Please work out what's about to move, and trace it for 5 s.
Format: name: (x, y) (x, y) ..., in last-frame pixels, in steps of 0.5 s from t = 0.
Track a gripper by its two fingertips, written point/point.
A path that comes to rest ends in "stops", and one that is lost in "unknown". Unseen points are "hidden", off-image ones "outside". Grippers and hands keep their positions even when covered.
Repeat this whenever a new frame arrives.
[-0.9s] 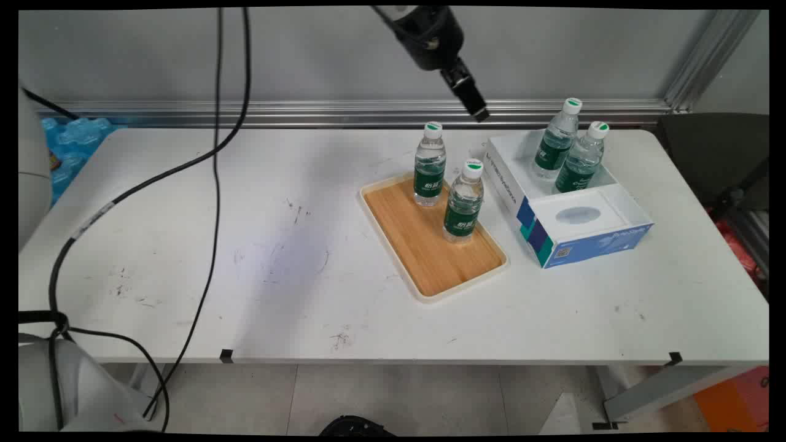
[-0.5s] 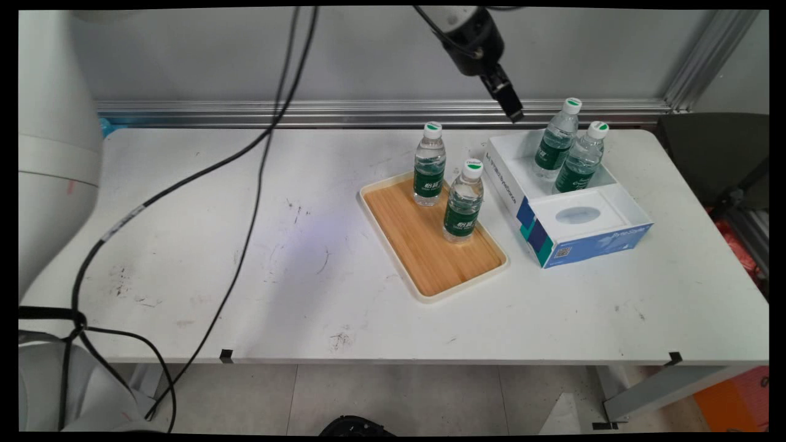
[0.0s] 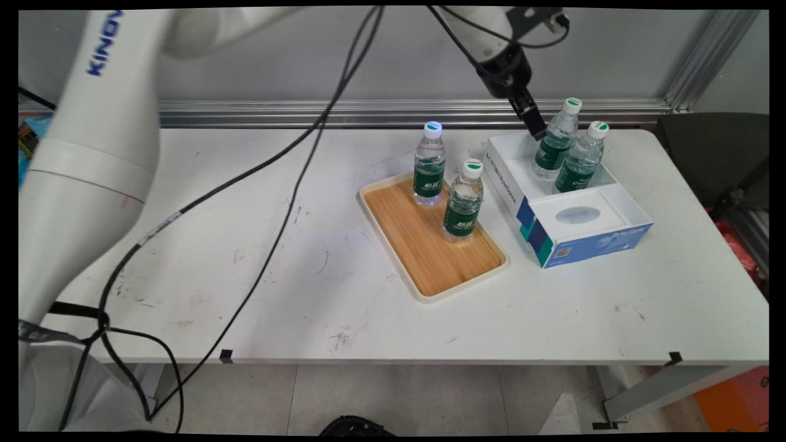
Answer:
water bottle with green label: (556, 141) (556, 141) (556, 141) (556, 139) (558, 136) (562, 123) (556, 88) (534, 60) (502, 46) (456, 46) (404, 57)
black robot gripper: (542, 138)/(531, 124) (551, 147)/(540, 132) (558, 152)/(547, 136) (564, 153)/(554, 137) (567, 151)/(558, 137) (571, 137)/(562, 123) (565, 102)/(556, 90) (543, 74)/(535, 63) (511, 62)/(506, 51) (466, 62)/(462, 50) (415, 72)/(413, 60)

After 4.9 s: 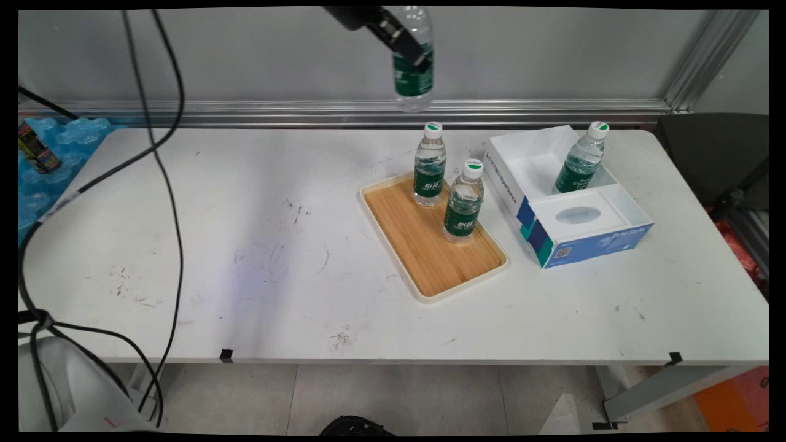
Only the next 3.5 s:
water bottle with green label: (413, 53) (379, 69) (382, 98) (396, 129) (397, 148) (394, 161) (393, 171) (393, 178)
black robot gripper: (424, 68)/(421, 55) (390, 86)/(388, 73) (392, 117)/(390, 102) (403, 147)/(402, 132) (402, 165)/(401, 149) (398, 178)/(397, 162) (395, 189)/(394, 173) (398, 195)/(397, 177)

